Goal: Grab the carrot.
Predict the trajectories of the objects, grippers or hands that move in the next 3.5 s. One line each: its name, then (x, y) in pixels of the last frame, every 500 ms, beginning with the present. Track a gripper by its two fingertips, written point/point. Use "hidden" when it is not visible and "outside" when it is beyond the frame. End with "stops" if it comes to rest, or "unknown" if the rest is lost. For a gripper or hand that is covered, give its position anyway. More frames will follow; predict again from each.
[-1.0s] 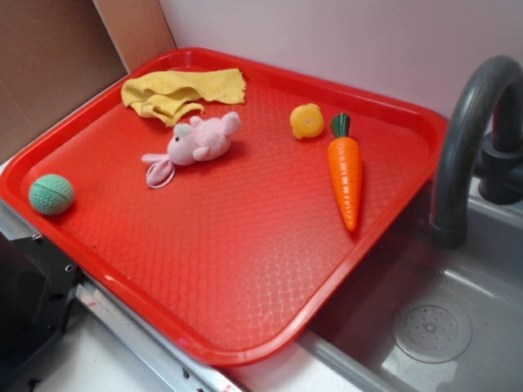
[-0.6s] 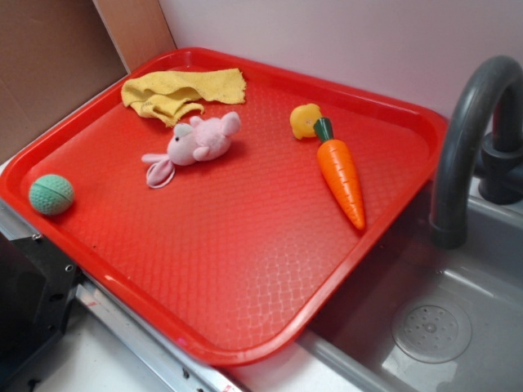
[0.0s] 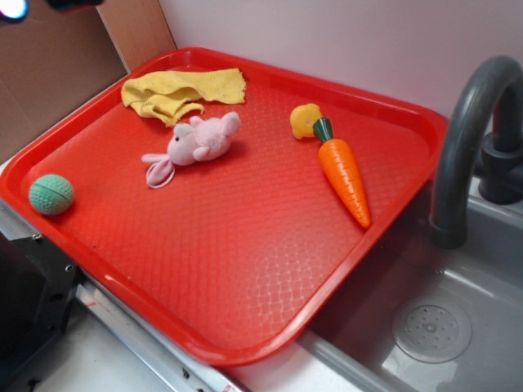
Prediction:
orange toy carrot: (342, 170) (342, 170) (342, 170) (342, 170) (349, 171) (345, 163) (303, 133) (220, 80)
yellow rubber duck: (306, 121) (306, 121) (306, 121) (306, 121) (313, 119) stops
black robot gripper: (11, 14)/(62, 2) (148, 41)/(212, 18) (277, 91)/(339, 69) (306, 136)/(366, 123) (323, 152)/(376, 144) (322, 145)/(363, 138) (284, 109)/(324, 100) (212, 50)/(252, 46)

